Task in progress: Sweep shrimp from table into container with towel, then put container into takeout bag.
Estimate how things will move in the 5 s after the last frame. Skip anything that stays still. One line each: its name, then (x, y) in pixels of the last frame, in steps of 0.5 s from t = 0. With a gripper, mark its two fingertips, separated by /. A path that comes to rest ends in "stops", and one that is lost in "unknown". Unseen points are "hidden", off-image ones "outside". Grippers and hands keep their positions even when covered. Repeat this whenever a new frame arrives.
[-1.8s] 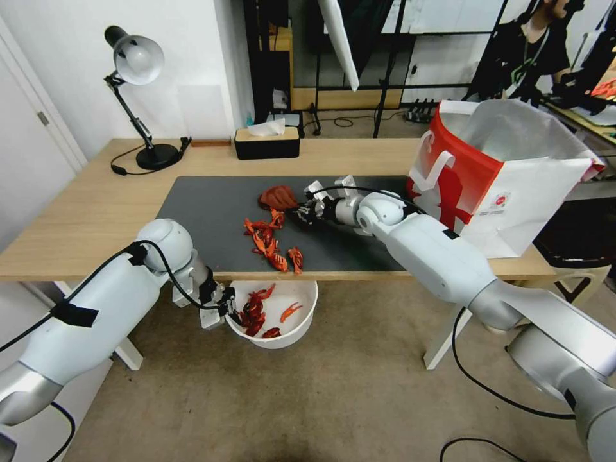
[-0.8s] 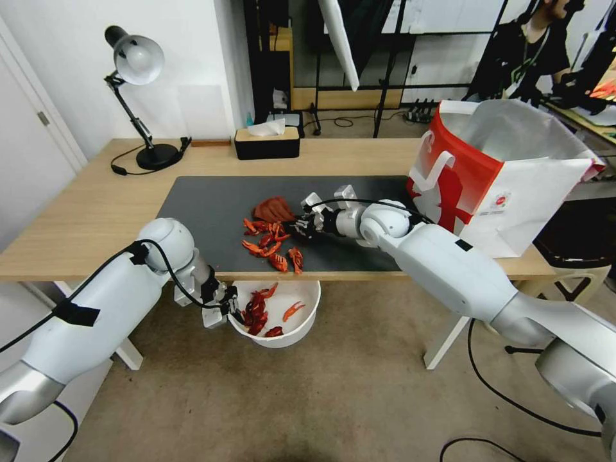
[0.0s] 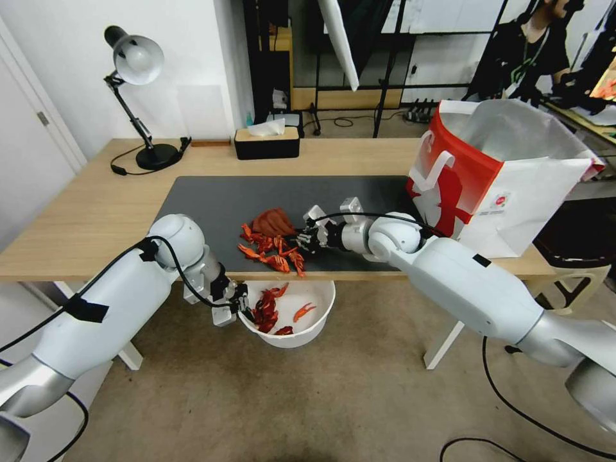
reddish-brown towel: (281, 229) (281, 238) (283, 244) (288, 250) (291, 255) (294, 248) (283, 212) (265, 184) (260, 193) (257, 210) (258, 220)
white plastic container: (288, 306) (283, 303) (279, 302) (276, 302) (276, 302) (275, 303) (269, 306) (260, 309) (249, 306) (239, 303) (237, 304)
pile of red shrimp: (270, 250) (269, 260) (269, 275) (269, 284) (269, 294) (268, 300) (262, 303) (255, 306) (246, 304) (237, 301) (237, 302)
robot's left gripper: (251, 319)/(251, 319) (248, 318)/(248, 318) (245, 318)/(245, 318) (243, 319)/(243, 319) (243, 319)/(243, 319) (243, 320)/(243, 320) (237, 324)/(237, 324) (228, 329)/(228, 329) (214, 326)/(214, 326) (206, 322)/(206, 322) (206, 323)/(205, 323)
robot's right gripper: (289, 235)/(287, 236) (288, 241)/(287, 243) (291, 246)/(289, 248) (295, 252)/(293, 254) (298, 260)/(297, 262) (305, 249)/(304, 251) (295, 212)/(293, 213) (277, 178)/(275, 179) (262, 188)/(260, 189) (264, 206)/(262, 208) (268, 224)/(266, 226)

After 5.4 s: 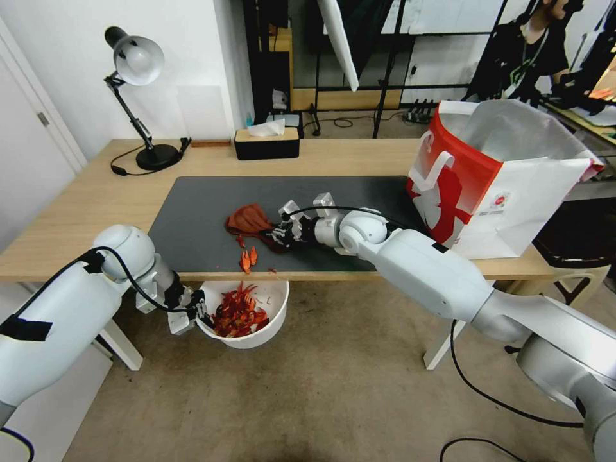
reddish-brown towel: (256, 225) (257, 228) (252, 235) (250, 246) (243, 259) (239, 264) (239, 263) (240, 261) (263, 234) (312, 206) (369, 205)
white plastic container: (243, 307) (246, 307) (248, 305) (248, 304) (246, 302) (244, 304) (244, 308) (244, 312) (248, 318) (256, 325) (267, 334)
pile of red shrimp: (240, 304) (244, 305) (245, 304) (246, 305) (244, 308) (243, 311) (243, 316) (243, 320) (246, 325) (253, 333) (264, 346)
robot's left gripper: (211, 326)/(211, 326) (215, 326)/(215, 326) (217, 326)/(216, 326) (218, 325)/(218, 325) (214, 323)/(214, 323) (212, 322)/(211, 322) (212, 327)/(211, 327) (212, 331)/(211, 331) (216, 342)/(216, 342) (223, 348)/(223, 348) (234, 358)/(234, 359)
robot's right gripper: (266, 232)/(264, 234) (267, 232)/(265, 234) (261, 233)/(259, 235) (259, 246)/(258, 248) (257, 263)/(255, 266) (245, 277)/(243, 279) (241, 289)/(240, 292) (247, 276)/(245, 278) (268, 236)/(266, 238) (326, 198)/(323, 199) (384, 207)/(381, 207)

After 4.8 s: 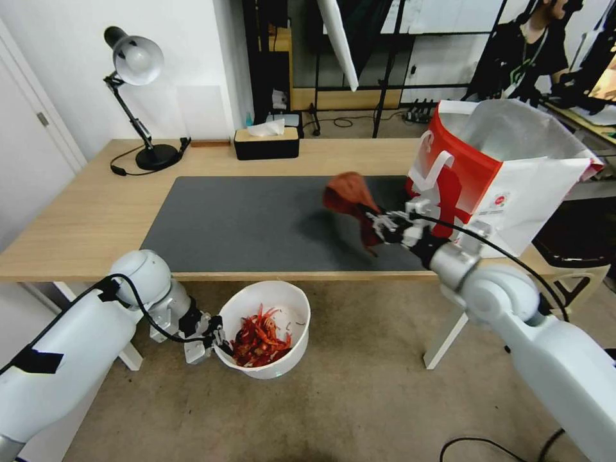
reddish-brown towel: (352, 204) (382, 211) (390, 219) (392, 227) (393, 234) stops
white plastic container: (263, 329) (271, 340) (272, 345) (272, 347) (273, 350) (275, 352) (274, 343) (270, 326) (272, 285) (288, 242) (307, 207)
pile of red shrimp: (259, 340) (267, 351) (269, 356) (269, 357) (271, 360) (272, 362) (271, 354) (268, 338) (270, 297) (285, 254) (302, 221)
robot's left gripper: (230, 354)/(230, 354) (237, 364)/(236, 364) (238, 368)/(237, 369) (237, 370)/(237, 370) (237, 372)/(237, 372) (239, 378)/(239, 379) (236, 364)/(236, 364) (231, 352)/(231, 352) (232, 308)/(231, 308) (247, 263)/(247, 263) (268, 239)/(268, 239)
robot's right gripper: (365, 204)/(363, 205) (395, 209)/(392, 209) (398, 216)/(395, 216) (405, 218)/(388, 219) (418, 212)/(383, 218) (426, 231)/(384, 241) (431, 246)/(390, 258) (441, 267)/(397, 278) (441, 279)/(396, 290) stops

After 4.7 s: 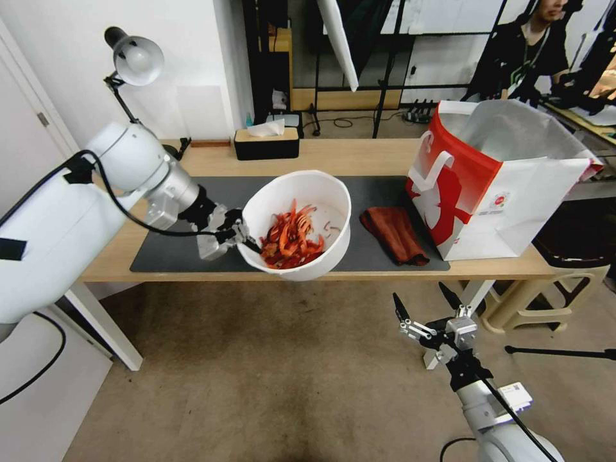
white plastic container: (295, 225) (314, 196) (341, 178) (368, 160) (390, 142) (411, 131) (436, 124) (468, 100) (481, 78) (483, 62) (492, 63)
pile of red shrimp: (292, 238) (309, 210) (335, 191) (360, 174) (379, 157) (398, 145) (422, 139) (451, 119) (463, 100) (466, 85) (475, 88)
robot's left gripper: (258, 252)/(257, 252) (275, 227)/(275, 227) (304, 210)/(304, 210) (328, 193)/(328, 193) (342, 179)/(342, 179) (361, 167)/(360, 167) (388, 165)/(388, 165) (413, 148)/(413, 148) (430, 129)/(430, 129) (430, 117)/(430, 117) (440, 126)/(440, 127)
robot's right gripper: (440, 284)/(396, 295) (439, 284)/(395, 294) (437, 282)/(393, 292) (436, 282)/(393, 292) (434, 283)/(391, 293) (434, 285)/(391, 296) (433, 285)/(389, 295) (432, 285)/(389, 295) (430, 283)/(387, 294) stops

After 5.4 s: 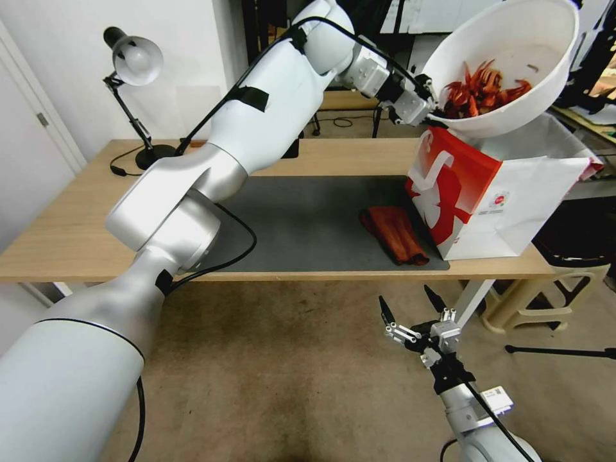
white plastic container: (501, 67) (499, 74) (498, 81) (503, 89) (502, 116) (494, 155) (491, 170) stops
pile of red shrimp: (484, 93) (485, 100) (487, 106) (486, 111) hidden hidden hidden hidden hidden hidden hidden
robot's left gripper: (447, 124)/(446, 124) (455, 134)/(455, 135) (452, 142)/(452, 142) (454, 140)/(454, 140) (472, 124)/(455, 145) (501, 86)/(471, 140) (484, 43)/(492, 100) (388, 45)/(424, 76) (328, 77)/(366, 96) (254, 111)/(295, 125) (214, 174)/(259, 185)
robot's right gripper: (425, 287)/(382, 298) (425, 288)/(381, 299) (423, 287)/(380, 298) (424, 288)/(380, 299) (422, 289)/(379, 300) (422, 290)/(378, 301) (419, 292)/(375, 302) (423, 290)/(379, 300) (439, 273)/(393, 280) (447, 261)/(400, 266) (452, 257)/(404, 261)

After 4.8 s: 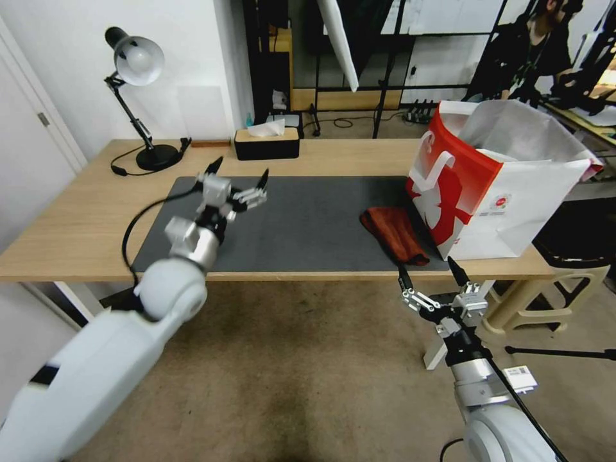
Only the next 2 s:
robot's left gripper: (226, 154)/(269, 166) (203, 217)/(248, 225) (173, 234)/(222, 241) (168, 241)/(216, 248) (168, 242)/(216, 249)

